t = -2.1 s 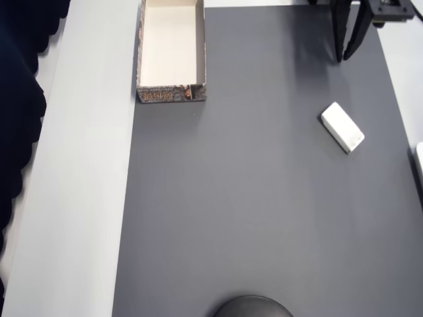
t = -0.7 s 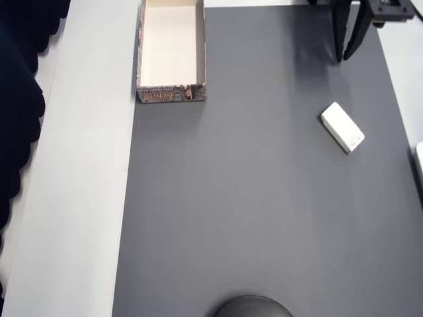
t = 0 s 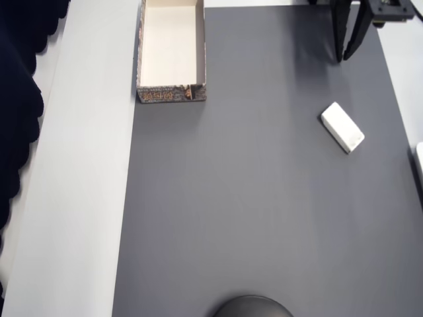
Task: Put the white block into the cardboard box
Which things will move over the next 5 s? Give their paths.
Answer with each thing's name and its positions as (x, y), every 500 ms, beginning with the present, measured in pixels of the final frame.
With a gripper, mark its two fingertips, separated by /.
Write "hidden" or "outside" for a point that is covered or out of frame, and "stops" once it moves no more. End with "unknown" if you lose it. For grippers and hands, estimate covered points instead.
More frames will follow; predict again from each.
black robot gripper: (339, 61)/(345, 59) (339, 61)/(345, 59) (339, 61)/(345, 59) (339, 61)/(345, 59) (339, 61)/(345, 59) (340, 61)/(346, 59) (341, 61)/(347, 59) (342, 59)/(348, 57) (343, 53)/(349, 51) (344, 51)/(351, 50) (343, 76)/(350, 74)

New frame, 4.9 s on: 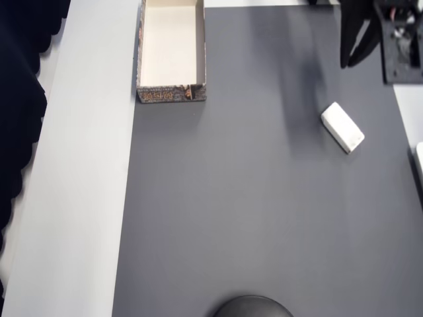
black robot gripper: (343, 67)/(350, 66) (343, 108)/(349, 107) (344, 118)/(350, 116) (344, 113)/(349, 111) (345, 115)/(350, 112) (345, 115)/(351, 111) (342, 116)/(356, 104) (339, 119)/(360, 96) (340, 129)/(366, 100) (333, 134)/(360, 106) (328, 141)/(357, 112)

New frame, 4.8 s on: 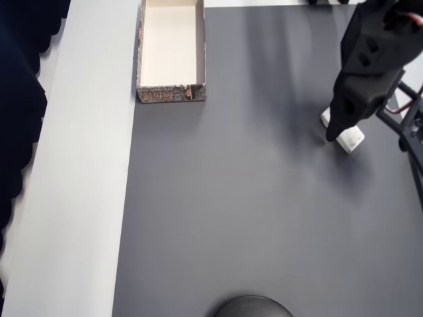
white block: (342, 127) (342, 127) (342, 128) (342, 129) (342, 132) (342, 135) (342, 122) (332, 91) (306, 66) (274, 48) (232, 31)
black robot gripper: (329, 140)/(358, 111) (327, 142)/(356, 114) (327, 143)/(354, 117) (327, 144)/(353, 120) (330, 144)/(351, 124) (333, 144)/(348, 127) (332, 130)/(348, 113) (320, 96)/(341, 80) (293, 70)/(315, 57) (260, 51)/(283, 41) (219, 33)/(242, 26)

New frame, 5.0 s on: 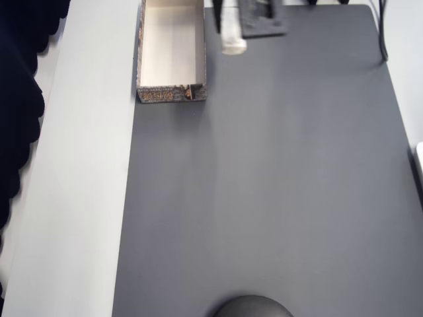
white block: (232, 31) (190, 18) (178, 29) (172, 41) (173, 48) (173, 51) stops
black robot gripper: (219, 33)/(242, 26) (178, 18)/(200, 17) (166, 28)/(188, 28) (161, 39)/(183, 40) (162, 46)/(183, 47) (160, 47)/(186, 47) (159, 49)/(190, 49) (157, 7)/(189, 5) outside outside (362, 28)/(369, 25)

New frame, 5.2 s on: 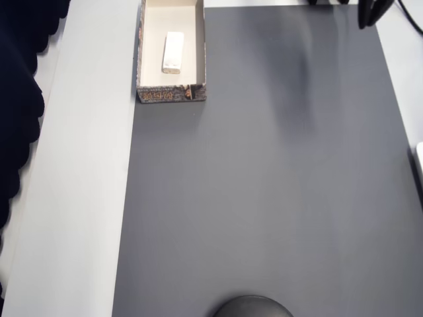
black robot gripper: (362, 28)/(369, 25) (358, 29)/(365, 26) (355, 29)/(362, 27) (353, 31)/(360, 28) (354, 41)/(360, 39) (353, 49)/(359, 47) (350, 57)/(356, 55) (351, 60)/(357, 57) (348, 60)/(354, 57) (342, 61)/(348, 59) (342, 61)/(348, 59)

